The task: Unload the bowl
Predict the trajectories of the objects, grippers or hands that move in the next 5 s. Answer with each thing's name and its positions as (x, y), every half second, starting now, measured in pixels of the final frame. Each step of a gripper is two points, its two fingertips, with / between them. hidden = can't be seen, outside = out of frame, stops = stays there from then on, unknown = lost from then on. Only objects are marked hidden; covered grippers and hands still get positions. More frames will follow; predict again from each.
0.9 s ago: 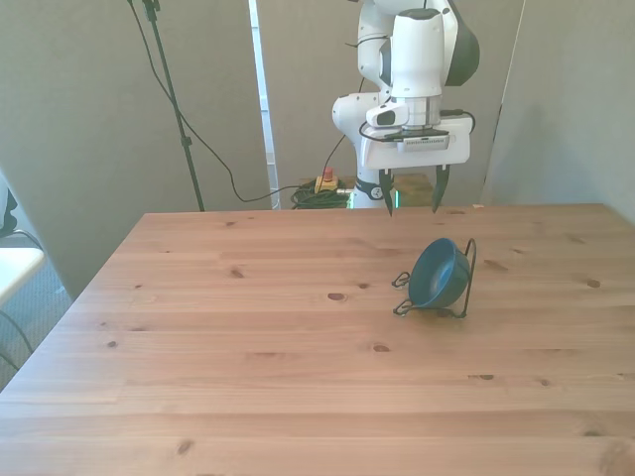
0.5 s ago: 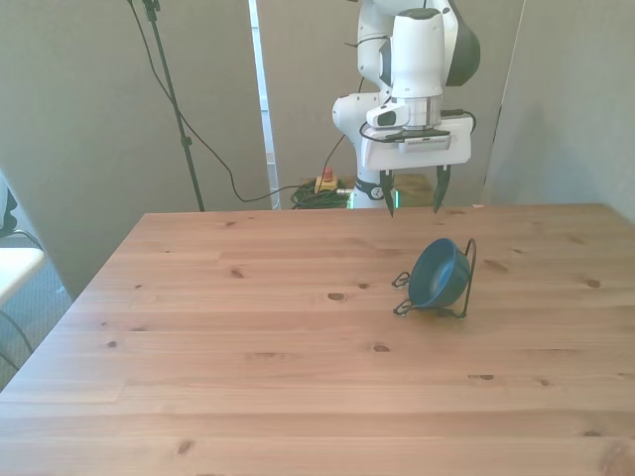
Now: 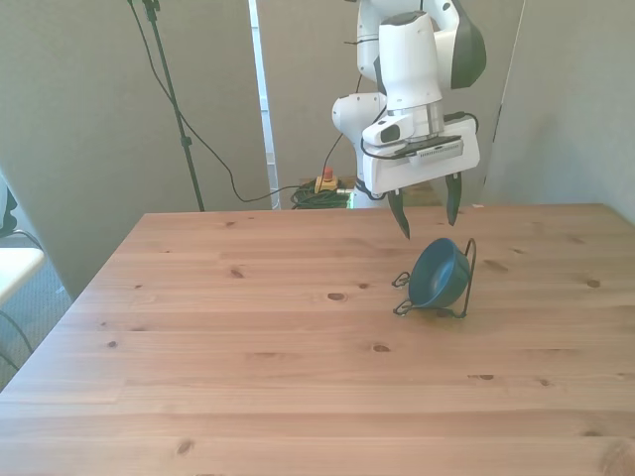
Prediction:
blue bowl: (439, 274) (439, 274) (439, 274) (439, 274) (439, 274) (438, 271) (436, 270) (414, 239) (392, 208) (390, 227) (390, 238)
gripper: (410, 235)/(450, 222) (425, 253)/(461, 235) (434, 260)/(466, 239) (436, 266)/(468, 244) (443, 260)/(466, 244) (450, 254)/(457, 249) (452, 250)/(452, 250) (446, 219)/(446, 219) (410, 192)/(410, 192) (407, 217)/(407, 217) (412, 227)/(412, 227)

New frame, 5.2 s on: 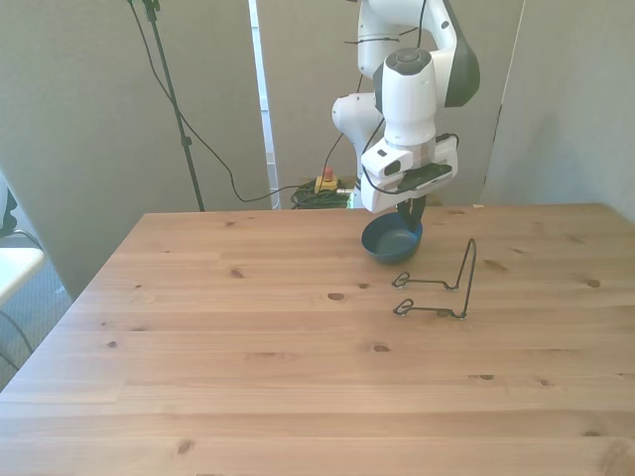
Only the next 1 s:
gripper: (412, 227)/(412, 227) (408, 233)/(421, 227) (398, 215)/(427, 207)

